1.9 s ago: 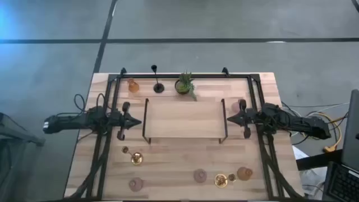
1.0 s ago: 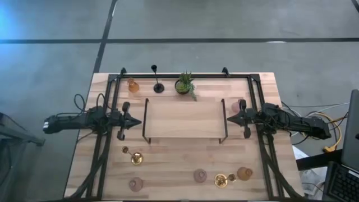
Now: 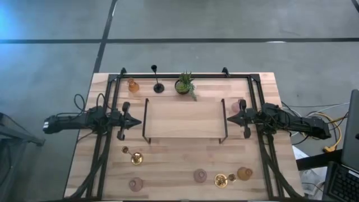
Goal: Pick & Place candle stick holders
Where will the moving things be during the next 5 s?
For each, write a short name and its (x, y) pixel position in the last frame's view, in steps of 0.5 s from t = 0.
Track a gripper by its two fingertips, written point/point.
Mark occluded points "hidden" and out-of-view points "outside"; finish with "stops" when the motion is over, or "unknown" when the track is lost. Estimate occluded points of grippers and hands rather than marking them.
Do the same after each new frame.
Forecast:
robot's right gripper: (227, 119)/(227, 119) (227, 119)/(227, 119) (230, 130)/(230, 130) (230, 129)/(230, 129) (261, 117)/(261, 117) (227, 125)/(227, 125) (229, 142)/(229, 142) (238, 158)/(238, 158) (236, 164)/(236, 164) (235, 174)/(235, 174) (235, 176)/(233, 172)

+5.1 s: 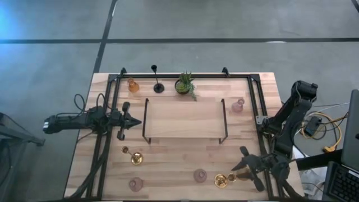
gold candlestick holder: (224, 180) (224, 180) (224, 180) (223, 171) (209, 138) (208, 104) (206, 96) (204, 98) stops
robot's right gripper: (233, 177)/(231, 171) (227, 181)/(225, 174) (226, 182)/(225, 177) (223, 175)/(223, 175) (207, 133)/(207, 133) (207, 96)/(207, 96) (205, 87)/(205, 87) (204, 89)/(204, 89) (204, 89)/(204, 89) (203, 91)/(203, 90) (198, 91)/(199, 90)

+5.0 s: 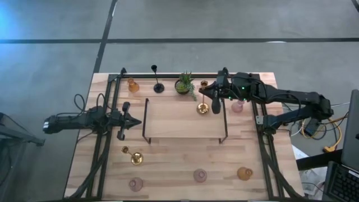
robot's right gripper: (198, 91)/(199, 90) (198, 90)/(198, 90) (197, 90)/(197, 90) (193, 91)/(193, 91) (193, 91)/(193, 91) (192, 92)/(193, 91) (193, 94)/(194, 88) (208, 99)/(209, 93) (219, 111)/(219, 106) (224, 124)/(224, 124) (226, 130)/(226, 130)

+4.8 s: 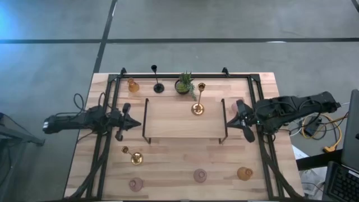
robot's left gripper: (141, 125)/(141, 125) (131, 118)/(131, 119) (138, 114)/(138, 114) (136, 129)/(136, 130) (124, 137)/(124, 137) (124, 144)/(124, 145) (127, 150)/(127, 150) (128, 152)/(127, 156) (130, 152)/(129, 157) (131, 151)/(130, 156) (133, 149)/(132, 154)

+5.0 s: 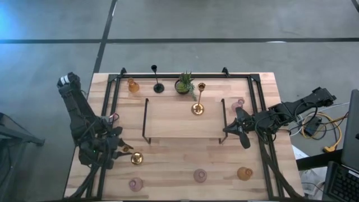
gold candlestick holder: (134, 155) (133, 155) (133, 139) (152, 114) (169, 99) stops
robot's left gripper: (133, 149)/(132, 154) (132, 151)/(132, 152) (129, 134)/(129, 135) (152, 109)/(152, 110) (170, 92)/(171, 93) (172, 92)/(172, 92) (173, 91)/(174, 92) (173, 90)/(173, 91) (173, 90)/(173, 92) (170, 87)/(171, 94) (159, 88)/(161, 96)
robot's right gripper: (223, 131)/(223, 131) (223, 130)/(223, 130) (223, 129)/(223, 129) (223, 124)/(223, 124) (224, 122)/(224, 122) stops

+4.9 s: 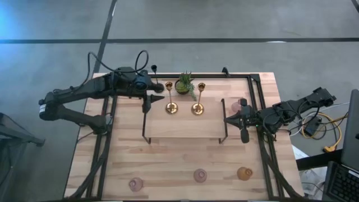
black candlestick holder: (158, 81) (158, 81) (158, 81) (158, 81) (158, 81) (158, 81) (157, 79) (151, 73) (144, 76) (150, 105) (160, 116)
robot's left gripper: (162, 89)/(164, 97) (143, 81)/(147, 88) (139, 75)/(145, 81) (144, 77)/(149, 82) (148, 76)/(153, 80) (153, 73)/(158, 78) (155, 72)/(157, 74) (151, 64)/(151, 65) (140, 68)/(140, 69) (146, 101)/(146, 102) (169, 118)/(169, 119)
robot's right gripper: (224, 120)/(224, 120) (221, 120)/(221, 120) (218, 122)/(218, 122) (218, 122)/(218, 122) (218, 116)/(218, 116) (218, 116)/(218, 116) (219, 116)/(219, 116) (219, 115)/(219, 115) (224, 102)/(224, 102) (232, 94)/(232, 94) (233, 93)/(233, 93)

